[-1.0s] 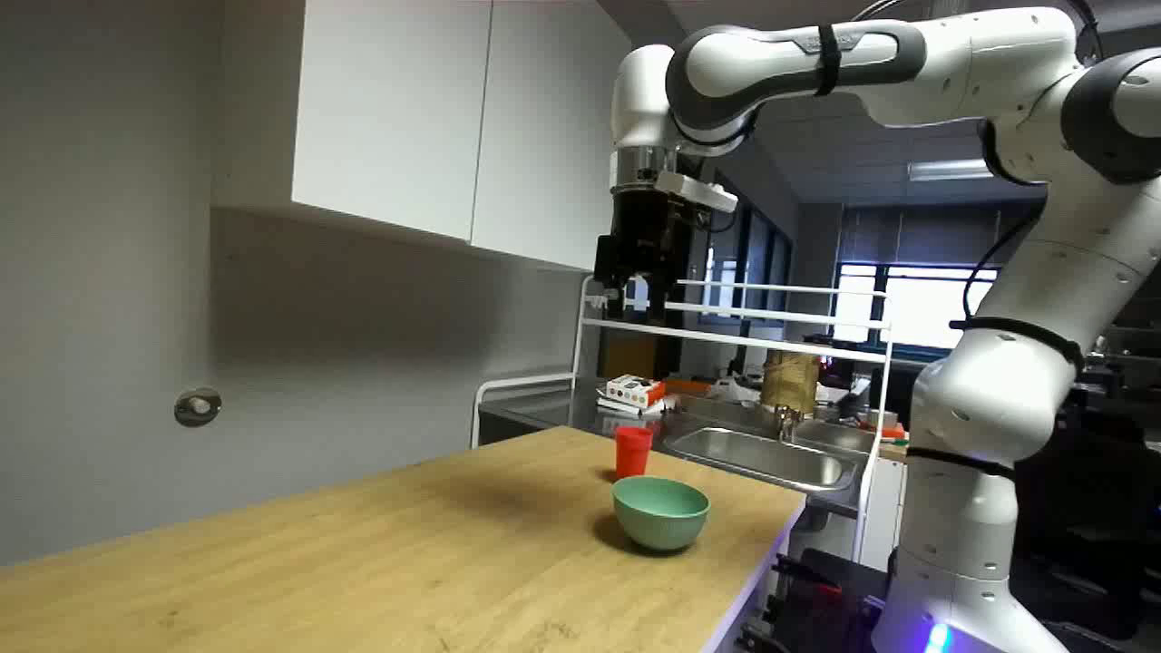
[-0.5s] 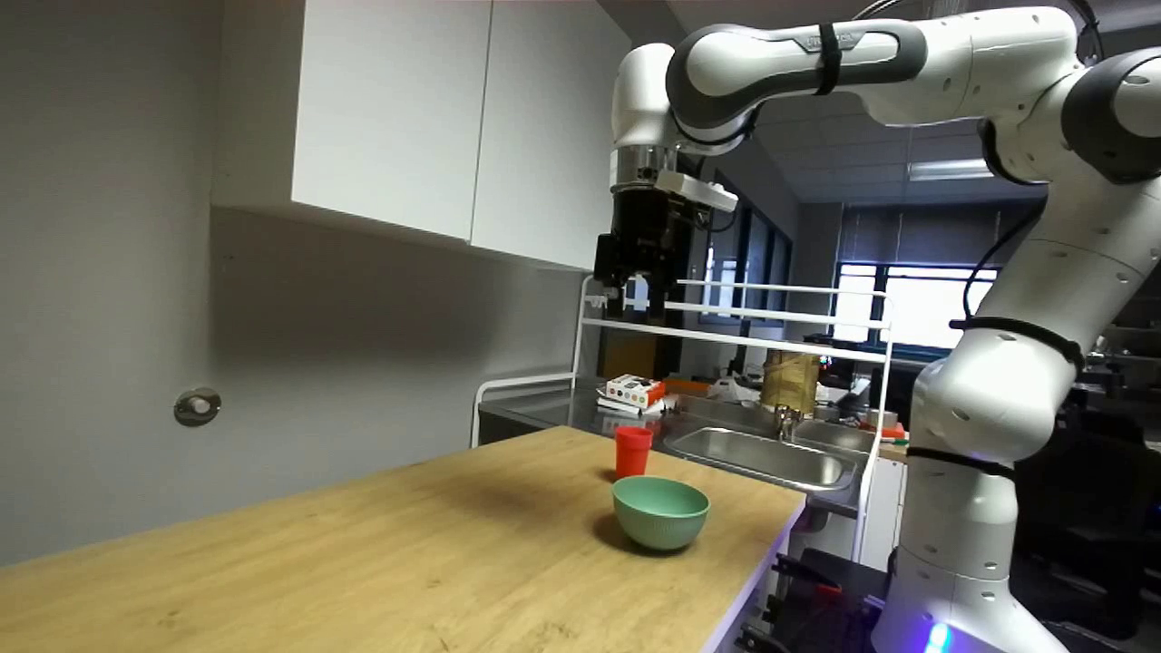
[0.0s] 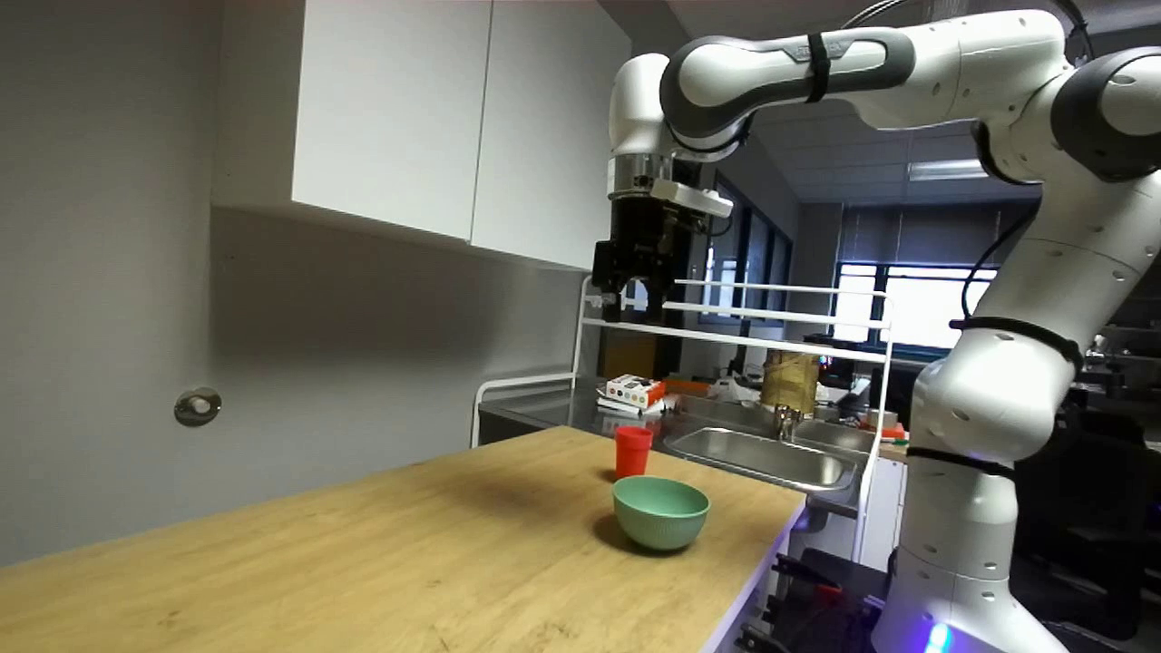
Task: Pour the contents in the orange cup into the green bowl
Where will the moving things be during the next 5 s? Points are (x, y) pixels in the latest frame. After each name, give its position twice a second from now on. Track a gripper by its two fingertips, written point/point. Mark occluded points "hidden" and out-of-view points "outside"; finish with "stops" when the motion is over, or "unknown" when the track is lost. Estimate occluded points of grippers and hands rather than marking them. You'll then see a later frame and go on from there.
orange cup: (631, 452) (631, 452) (631, 452) (631, 452) (631, 452) (631, 452) (631, 452) (631, 452) (631, 452) (623, 442) (613, 430)
gripper: (653, 319)/(615, 320) (644, 336)/(607, 334) (656, 364)/(623, 359) (670, 386)/(641, 379) (676, 412)/(646, 404) (672, 426)/(642, 419) (670, 434)/(638, 428) (668, 436)/(637, 430) (662, 443)/(638, 439) (643, 446)/(636, 445) (613, 429)/(611, 429)

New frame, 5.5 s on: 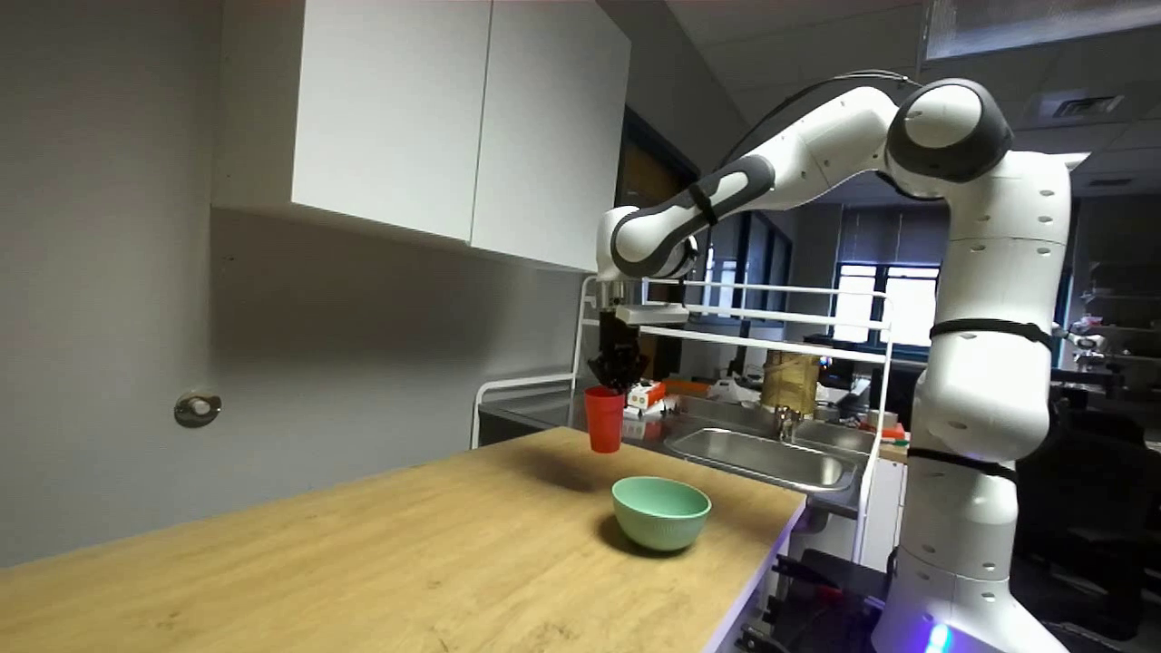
orange cup: (604, 419) (637, 421) (698, 432) (701, 410) (703, 392) (698, 395) (695, 399) (714, 413) (725, 418) (726, 405) (722, 380)
gripper: (621, 405)/(618, 405) (656, 407)/(653, 408) (717, 413)/(714, 414) (745, 383)/(741, 385) (712, 369)/(709, 372) (691, 380)/(688, 383) (700, 374)/(698, 377) (719, 386)/(717, 389) (723, 401)/(721, 404) (725, 390)/(724, 393) (720, 365)/(719, 367)

